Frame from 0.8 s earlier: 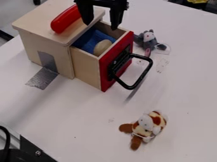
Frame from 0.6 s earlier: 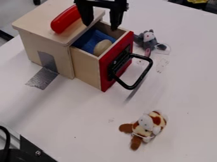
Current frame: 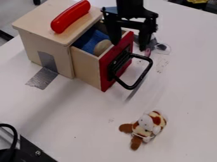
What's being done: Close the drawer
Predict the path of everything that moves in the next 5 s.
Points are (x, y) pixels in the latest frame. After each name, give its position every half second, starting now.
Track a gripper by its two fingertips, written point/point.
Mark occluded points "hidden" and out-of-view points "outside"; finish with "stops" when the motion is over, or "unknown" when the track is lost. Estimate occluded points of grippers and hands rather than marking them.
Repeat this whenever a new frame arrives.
red-fronted wooden drawer: (103, 56) (103, 56) (103, 56) (103, 56) (103, 56) (103, 56) (91, 51) (79, 45) stops
black robot gripper: (115, 45)/(142, 51) (128, 55)/(153, 61) (136, 71)/(160, 76) (141, 71)/(155, 75) (143, 72)/(151, 74) (143, 74)/(149, 75) (130, 68)/(135, 69) (115, 60)/(123, 63) (113, 59)/(127, 64) (111, 57)/(130, 65) (110, 56)/(132, 65)

